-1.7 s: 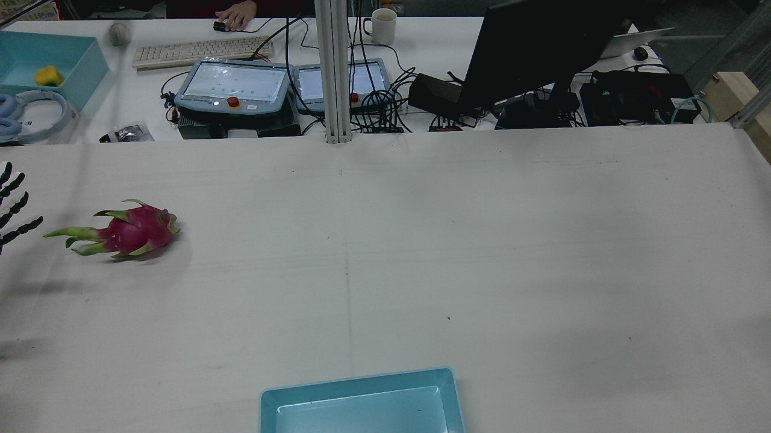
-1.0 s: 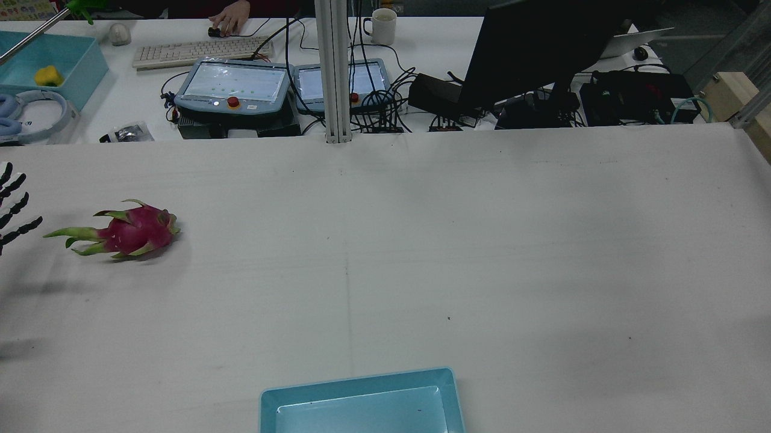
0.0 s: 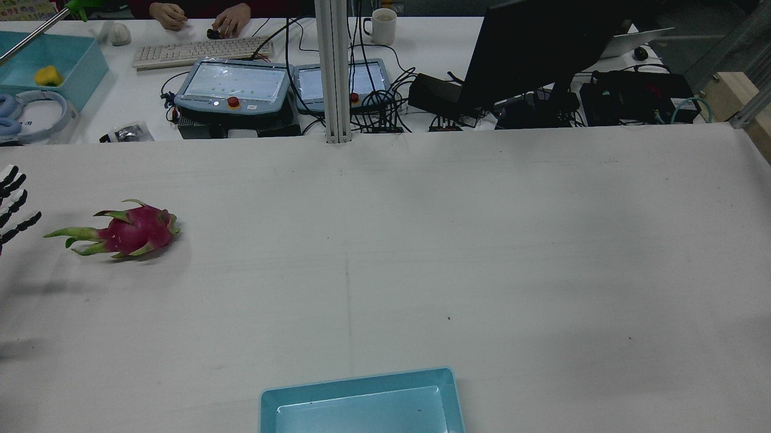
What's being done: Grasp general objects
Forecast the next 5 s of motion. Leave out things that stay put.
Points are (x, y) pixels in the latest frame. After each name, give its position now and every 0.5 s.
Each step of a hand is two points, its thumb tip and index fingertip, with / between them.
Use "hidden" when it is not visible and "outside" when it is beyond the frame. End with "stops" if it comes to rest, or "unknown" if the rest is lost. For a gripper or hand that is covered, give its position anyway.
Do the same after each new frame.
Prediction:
five-fingered robot hand: (40, 214)/(25, 191) (40, 213)/(25, 190) (40, 213)/(25, 190) (40, 212)/(24, 189) (39, 211)/(24, 189) (39, 210)/(24, 189) (39, 210)/(24, 189) (39, 210)/(24, 189) (39, 208)/(26, 188) (40, 206)/(27, 187) (71, 223)/(66, 186)
human hand on the left: (186, 19)/(179, 26) (184, 19)/(179, 27) (184, 19)/(179, 28) (186, 19)/(181, 27) (197, 17)/(190, 25) (205, 16)/(197, 23) (206, 15)/(196, 23) (205, 13)/(196, 22) (203, 8)/(194, 17) (200, 3)/(192, 13) outside

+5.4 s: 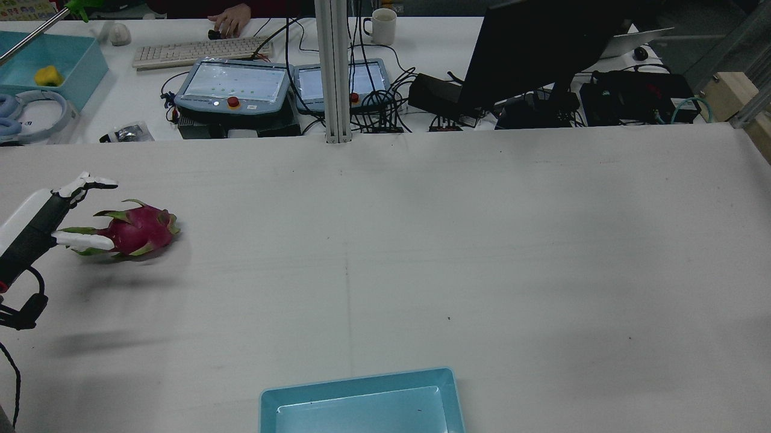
five-fingered robot hand: (112, 245)/(117, 185) (137, 232)/(126, 170) (145, 223)/(111, 147) (154, 247)/(114, 167) (167, 253)/(129, 179) (179, 252)/(146, 185) (176, 251)/(142, 189) (169, 250)/(133, 191) (164, 256)/(128, 188) (158, 253)/(128, 200) (154, 248)/(124, 203)

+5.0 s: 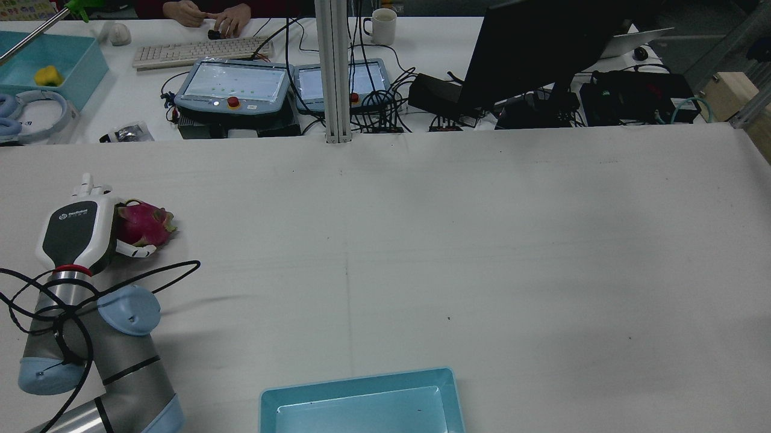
pink dragon fruit: (130, 227) (132, 222) (138, 200) (152, 180) (188, 190) (227, 205) (275, 246) (324, 286) (366, 324) (381, 351) (383, 356)
five-fingered robot hand: (154, 248)/(124, 203) (158, 242)/(125, 200) (165, 217)/(130, 177) (181, 188)/(138, 149) (205, 197)/(176, 155) (230, 215)/(219, 167) (263, 275)/(282, 203) (295, 336)/(345, 239) (322, 388)/(395, 273) (331, 411)/(396, 298) (333, 410)/(395, 307)

